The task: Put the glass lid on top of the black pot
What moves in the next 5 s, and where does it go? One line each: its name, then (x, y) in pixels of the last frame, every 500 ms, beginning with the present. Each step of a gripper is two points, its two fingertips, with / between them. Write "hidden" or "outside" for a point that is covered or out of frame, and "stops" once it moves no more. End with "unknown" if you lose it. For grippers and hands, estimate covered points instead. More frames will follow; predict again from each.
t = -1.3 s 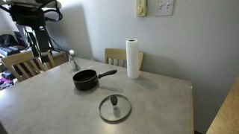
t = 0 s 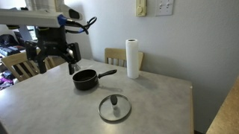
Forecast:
glass lid with black knob: (115, 107) (115, 107) (115, 107) (115, 107) (115, 107) (115, 107) (115, 107) (115, 107) (115, 107) (115, 106) (118, 98)
gripper: (72, 74)/(46, 73) (74, 72)/(48, 72) (96, 72)/(75, 74) (106, 86)/(86, 88) (110, 86)/(90, 88) (120, 93)/(103, 96) (124, 95)/(108, 98) (125, 100)/(109, 102) (119, 104)/(111, 105) (119, 103)/(111, 104) (122, 95)/(115, 95)

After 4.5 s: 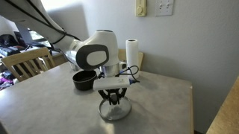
glass lid with black knob: (115, 107) (119, 99) (115, 86) (108, 78) (101, 69) (91, 66) (88, 71) (84, 73) stops
gripper: (118, 104)/(111, 104) (122, 96)/(115, 96) (118, 83)/(111, 83) (109, 72)/(103, 73) (103, 66)/(97, 66) (93, 63)/(88, 63) (89, 69)/(85, 68) (85, 70)/(82, 69) stops

